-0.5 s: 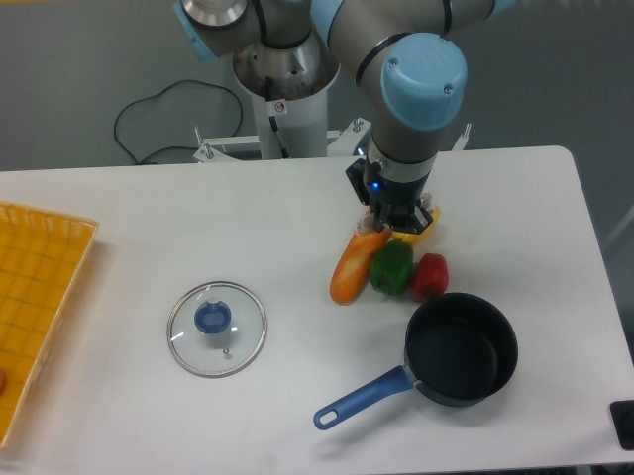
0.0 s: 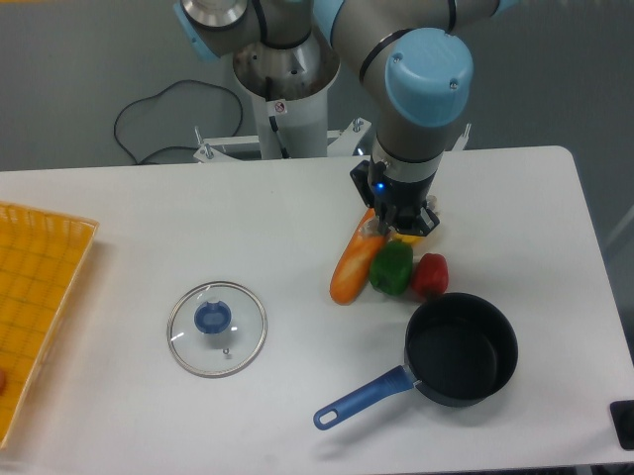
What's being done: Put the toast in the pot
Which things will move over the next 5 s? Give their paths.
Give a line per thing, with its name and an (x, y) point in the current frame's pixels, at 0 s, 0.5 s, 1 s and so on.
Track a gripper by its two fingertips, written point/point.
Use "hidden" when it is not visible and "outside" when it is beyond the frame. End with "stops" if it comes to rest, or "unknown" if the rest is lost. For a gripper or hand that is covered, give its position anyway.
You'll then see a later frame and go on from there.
toast slice in plastic wrap: (401, 221) (417, 238) (434, 256) (451, 276) (460, 291) (469, 306) (475, 319) (476, 331) (472, 336) (463, 336) (453, 333)
gripper: (384, 229)/(384, 229) (401, 242)/(401, 242) (425, 272)/(425, 272) (448, 284)/(448, 284) (467, 303)/(467, 303) (476, 319)/(476, 319) (480, 331)/(480, 331) (484, 342)/(484, 342) (480, 353)/(480, 353) (464, 353)/(464, 353) (455, 350)/(455, 350)

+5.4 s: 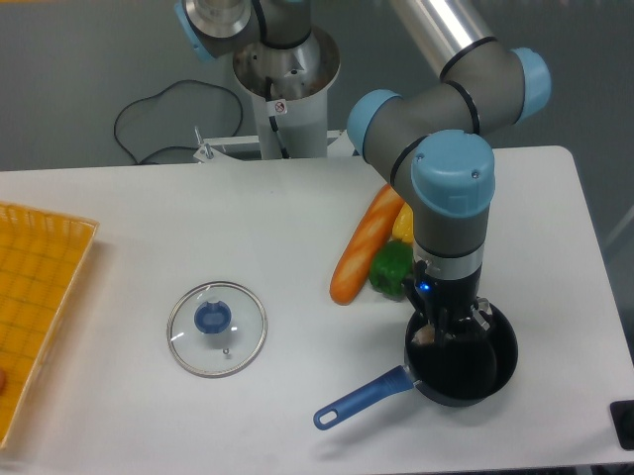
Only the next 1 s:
toast slice in plastic wrap: (447, 329) (461, 356) (464, 362)
gripper: (443, 340)/(443, 340) (452, 344)/(436, 333) (458, 345)/(438, 332)

